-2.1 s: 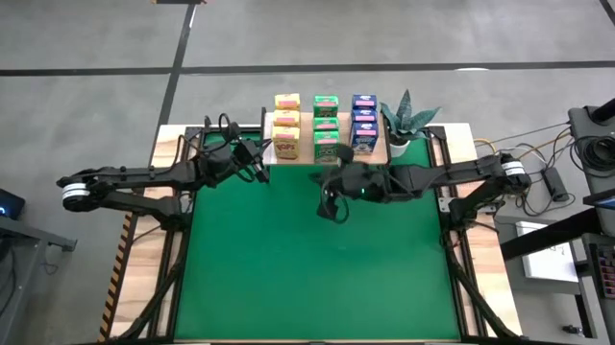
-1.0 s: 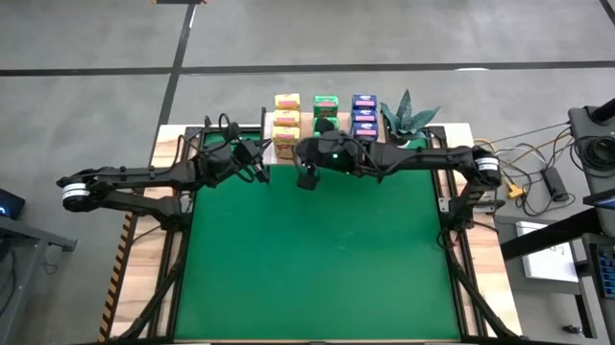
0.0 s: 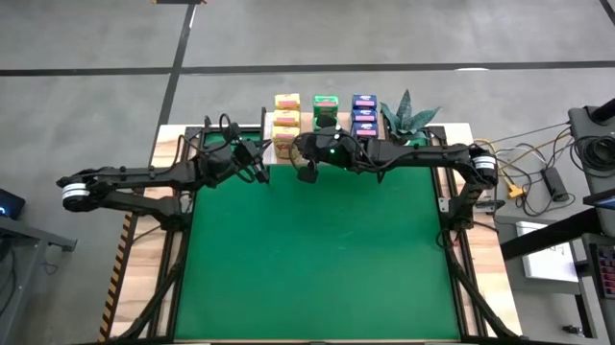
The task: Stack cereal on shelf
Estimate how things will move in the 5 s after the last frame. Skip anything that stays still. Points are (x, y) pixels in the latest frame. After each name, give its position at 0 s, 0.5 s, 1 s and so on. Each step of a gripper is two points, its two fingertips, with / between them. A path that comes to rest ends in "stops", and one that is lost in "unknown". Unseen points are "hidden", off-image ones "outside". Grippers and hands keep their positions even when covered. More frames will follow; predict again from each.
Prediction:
robot's left gripper: (271, 141)/(271, 141) (272, 141)/(272, 141) (271, 144)/(271, 144) (279, 163)/(279, 163) (278, 150)/(278, 150) (278, 150)/(278, 150) (274, 146)/(274, 146) (267, 145)/(267, 145) stops

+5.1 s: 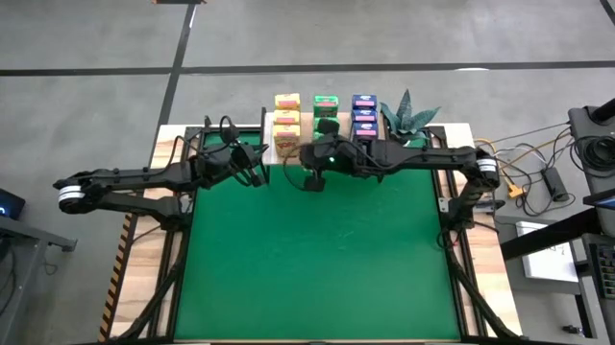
robot's left gripper: (268, 145)/(268, 145) (267, 177)/(267, 177) (251, 186)/(251, 186) (242, 189)/(242, 189) (240, 192)/(240, 192) (240, 192)/(240, 192) (239, 180)/(239, 180) stops
robot's right gripper: (300, 150)/(300, 149) (325, 173)/(325, 173) (360, 179)/(360, 178) (384, 179)/(384, 179) (401, 177)/(401, 177) (395, 185)/(395, 185) (390, 188)/(390, 187) stops

